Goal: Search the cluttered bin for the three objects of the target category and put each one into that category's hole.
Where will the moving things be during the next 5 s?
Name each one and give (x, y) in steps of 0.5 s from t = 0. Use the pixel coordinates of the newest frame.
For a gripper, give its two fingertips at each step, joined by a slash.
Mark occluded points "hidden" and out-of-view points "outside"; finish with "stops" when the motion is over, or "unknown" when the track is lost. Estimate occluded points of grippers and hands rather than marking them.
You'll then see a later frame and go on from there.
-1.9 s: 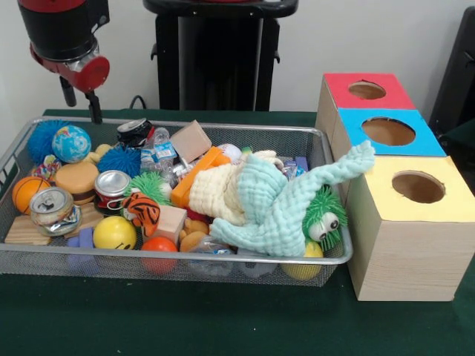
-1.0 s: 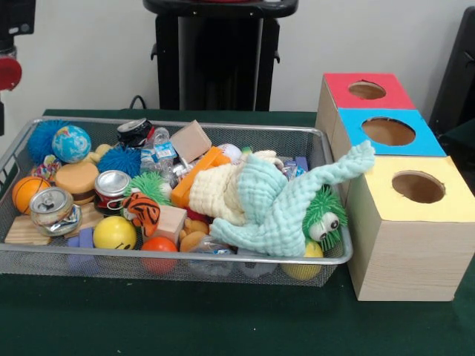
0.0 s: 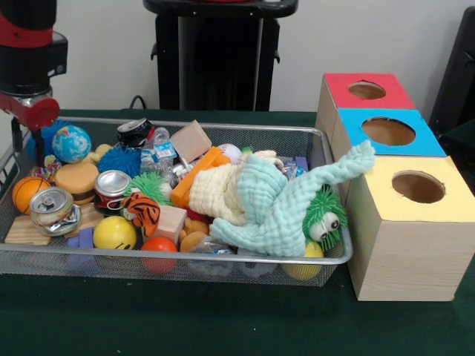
blue globe ball: (71, 144) (71, 144) (74, 144) (82, 143) (90, 145) (92, 145) (94, 144) (101, 138) (96, 141) (94, 144) (94, 145)
gripper: (33, 166)/(17, 155) (55, 169)/(37, 159) (68, 175)/(50, 166) (77, 179)/(59, 170) (73, 175)/(55, 165) (58, 148)/(41, 138) (63, 146)/(47, 136) (81, 155)/(65, 146) (73, 151)/(57, 142) (36, 130)/(23, 119) (35, 130)/(22, 119)

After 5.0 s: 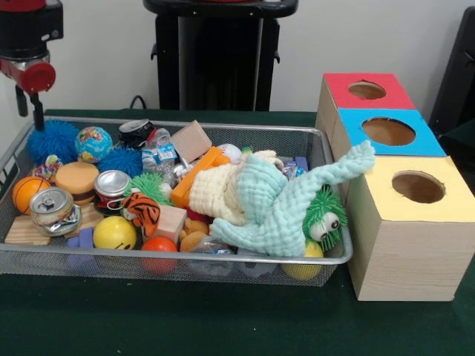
gripper: (35, 129)/(22, 119) (51, 144)/(38, 133) (49, 147)/(36, 137) (34, 147)/(21, 136) (2, 150)/outside outside outside outside outside outside outside

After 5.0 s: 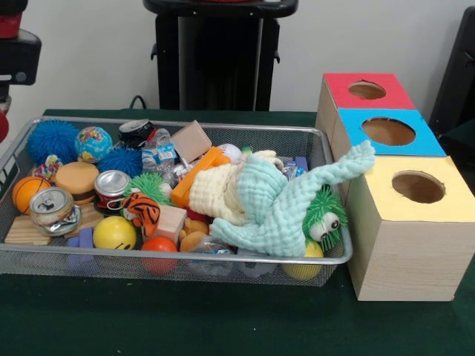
gripper: outside outside outside outside outside outside outside outside outside (45, 217)/(47, 199) (108, 197)/(108, 181)

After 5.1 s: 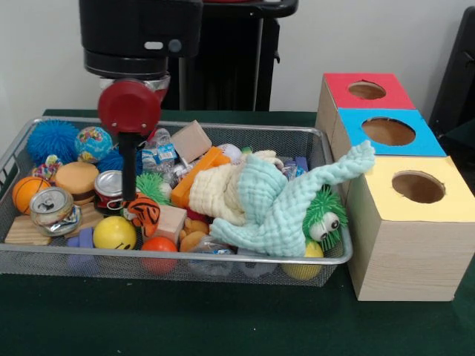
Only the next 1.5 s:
gripper: (125, 195)/(124, 179) (155, 192)/(145, 177) (156, 192)/(138, 179) (119, 172)/(98, 162)

